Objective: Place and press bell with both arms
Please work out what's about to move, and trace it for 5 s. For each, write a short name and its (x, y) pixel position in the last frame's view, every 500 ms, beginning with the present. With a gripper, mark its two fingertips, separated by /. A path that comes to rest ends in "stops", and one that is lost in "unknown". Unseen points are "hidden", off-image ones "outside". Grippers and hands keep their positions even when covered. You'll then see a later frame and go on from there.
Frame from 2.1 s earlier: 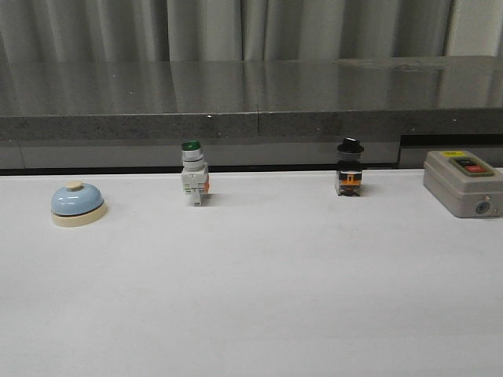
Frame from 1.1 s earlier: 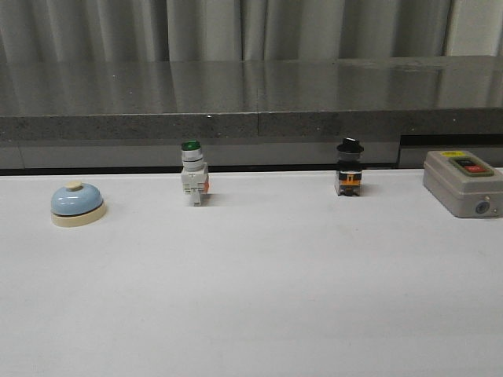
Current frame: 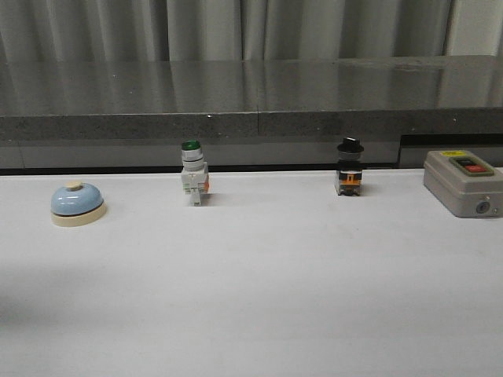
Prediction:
blue call bell with cream base: (78, 204) (78, 204) (78, 204) (78, 204) (76, 201) (72, 193) (144, 157) (248, 191) (267, 212) (264, 225) (263, 230)
robot's left gripper: outside outside outside/(53, 125) (46, 176)/(96, 178) (51, 212)/(96, 215) (54, 210)/(87, 212) (123, 144)/(156, 149) (245, 190)/(277, 202) (247, 231)/(278, 246) (242, 215)/(290, 237) (208, 109)/(259, 122)

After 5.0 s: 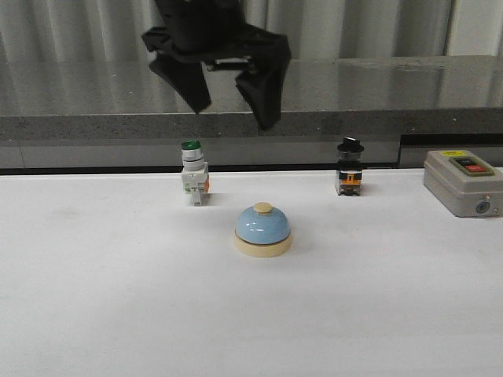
robot's left gripper: (208, 109)/(259, 122) (40, 47)/(99, 53) outside outside stops

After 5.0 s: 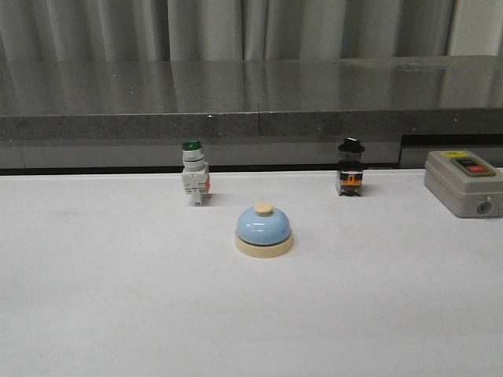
robot's right gripper: outside outside outside (386, 135)/(386, 135) (275, 176)/(275, 176) (268, 206)/(268, 206) (271, 186)/(271, 186) (400, 50)/(400, 50) outside outside outside

